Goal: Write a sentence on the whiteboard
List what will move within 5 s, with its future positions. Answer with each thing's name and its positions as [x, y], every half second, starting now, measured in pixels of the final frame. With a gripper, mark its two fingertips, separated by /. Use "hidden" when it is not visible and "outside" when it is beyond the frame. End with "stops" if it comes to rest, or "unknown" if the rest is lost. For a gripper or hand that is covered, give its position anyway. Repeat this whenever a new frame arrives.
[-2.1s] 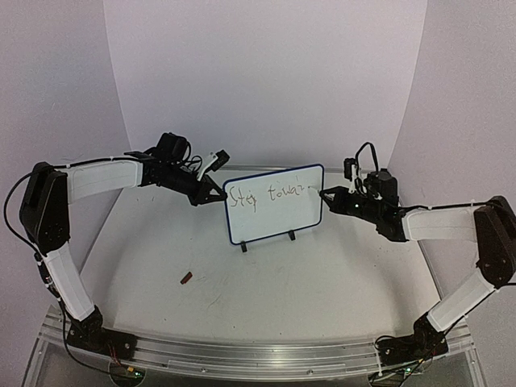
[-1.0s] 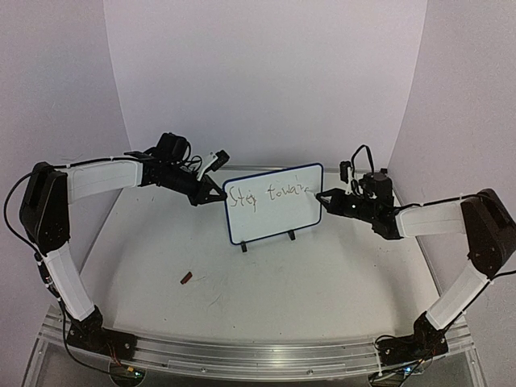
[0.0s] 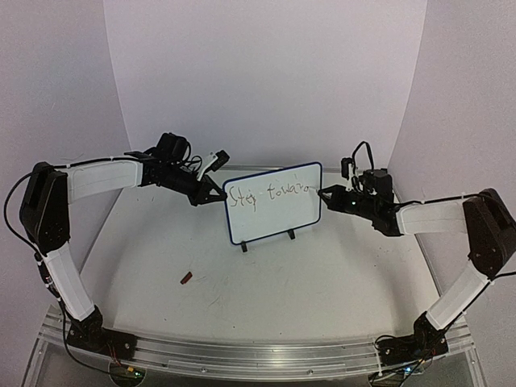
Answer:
white marker: [322, 193] [322, 184] [322, 188] [323, 193] [324, 193] [325, 194] [332, 195] [313, 203] [279, 221] [263, 230] [258, 227]
right gripper: [318, 190]/[318, 193] [319, 181]/[318, 185] [318, 185]/[318, 189] [320, 190]/[319, 194] [321, 190]/[320, 194] [322, 191]/[321, 195] [328, 192]/[328, 196] [309, 200]/[309, 204] [276, 219]/[276, 223] [259, 228]/[259, 231] [254, 225]/[254, 228]

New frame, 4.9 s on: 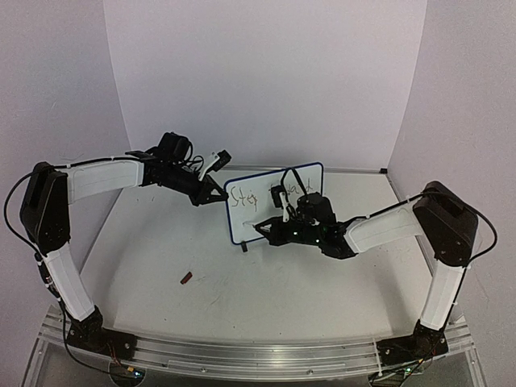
white marker: [258, 227] [256, 227] [254, 227] [256, 225] [257, 222] [257, 233] [256, 237] [260, 226] stops
right gripper: [255, 225]/[255, 228] [252, 225]/[253, 229] [250, 225]/[251, 229] [252, 222]/[252, 226] [253, 220]/[254, 225] [253, 231]/[253, 235] [252, 235]/[252, 238] [257, 224]/[257, 228] stops

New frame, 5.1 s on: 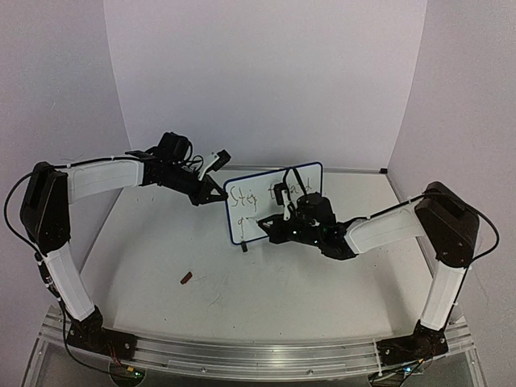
white marker: [261, 223] [262, 227] [263, 230] [265, 225] [266, 224] [268, 225] [273, 222] [274, 223] [280, 220] [274, 219] [273, 221]
right gripper: [257, 221]/[258, 225] [258, 225]/[258, 228] [259, 229]/[259, 232] [261, 223]/[262, 226] [262, 223]/[262, 226] [264, 223]/[264, 227] [269, 221]/[269, 224] [270, 221]/[270, 225] [276, 218]/[276, 221] [270, 217]/[270, 220] [270, 219]/[270, 222]

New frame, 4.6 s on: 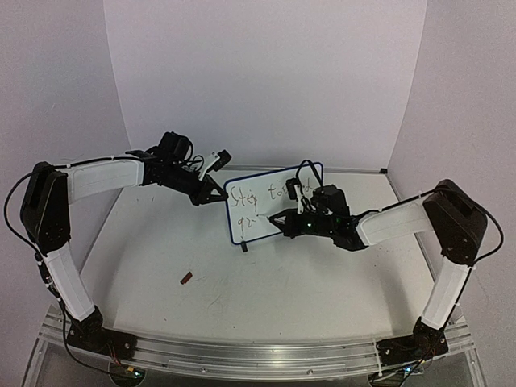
white marker: [272, 219] [273, 221] [275, 222] [276, 219] [274, 224] [275, 227] [283, 222] [288, 214] [287, 217] [285, 218] [284, 222]
right gripper: [269, 217]/[269, 220] [270, 219]/[270, 223] [271, 219]/[271, 224] [272, 218]/[273, 222] [270, 223]/[270, 226] [271, 224]/[271, 228] [279, 220]/[279, 224] [284, 212]/[284, 216] [283, 214]/[283, 219] [281, 216]/[281, 220] [281, 220]/[281, 223]

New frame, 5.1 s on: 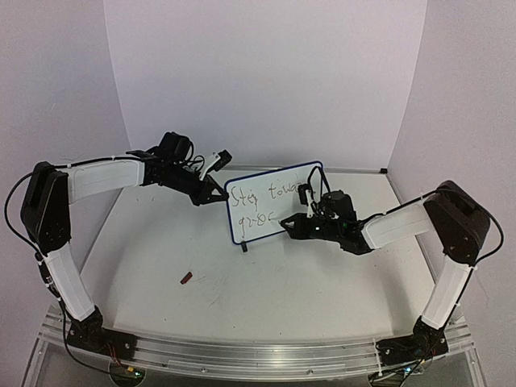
white marker: [284, 223] [286, 218] [287, 218] [290, 218] [296, 214] [296, 213] [290, 214] [293, 215] [296, 213] [297, 209] [294, 212]
right gripper: [281, 221]/[281, 224] [282, 217]/[282, 220] [283, 216]/[283, 219] [287, 216]/[287, 219] [293, 212]/[293, 215] [292, 211]/[292, 215] [286, 213]/[286, 216] [289, 213]/[289, 216] [293, 211]/[293, 214] [294, 207]/[294, 210] [290, 211]/[290, 214]

